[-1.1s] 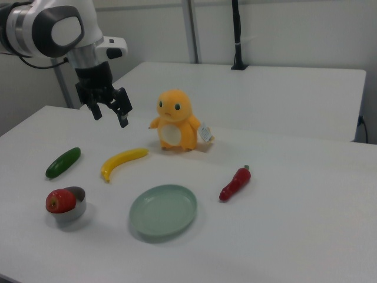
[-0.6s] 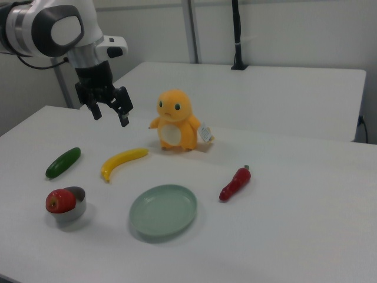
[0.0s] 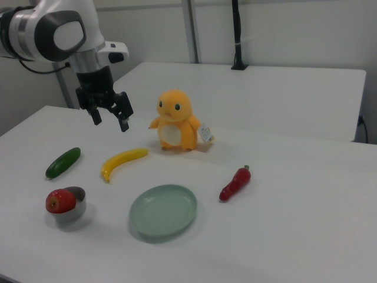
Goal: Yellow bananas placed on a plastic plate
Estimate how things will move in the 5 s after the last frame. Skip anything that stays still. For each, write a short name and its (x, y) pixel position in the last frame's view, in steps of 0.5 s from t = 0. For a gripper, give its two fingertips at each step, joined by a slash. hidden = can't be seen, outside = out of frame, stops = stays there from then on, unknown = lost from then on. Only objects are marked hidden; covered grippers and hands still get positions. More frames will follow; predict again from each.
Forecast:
yellow banana: (121, 160) (121, 160) (121, 160) (121, 160) (121, 160) (122, 158) (123, 153) (123, 148) (133, 161) (146, 181) (151, 196)
gripper: (126, 130)/(102, 124) (130, 140)/(110, 131) (121, 148)/(108, 137) (124, 160)/(113, 149) (121, 169)/(109, 159) (120, 167)/(115, 163) (122, 162)/(118, 159) (124, 152)/(118, 150) (125, 166)/(117, 165) (142, 190)/(134, 189) (148, 192)/(132, 190)

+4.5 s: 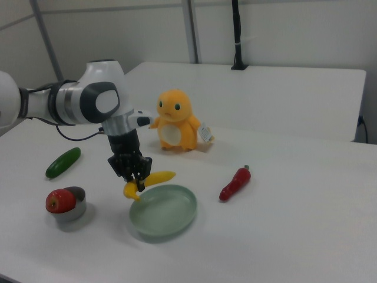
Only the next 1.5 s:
yellow banana: (146, 182) (151, 196) (156, 208) (156, 208)
gripper: (143, 190)/(135, 189) (149, 192)/(132, 190) (154, 176)/(130, 173) (140, 128)/(120, 119)

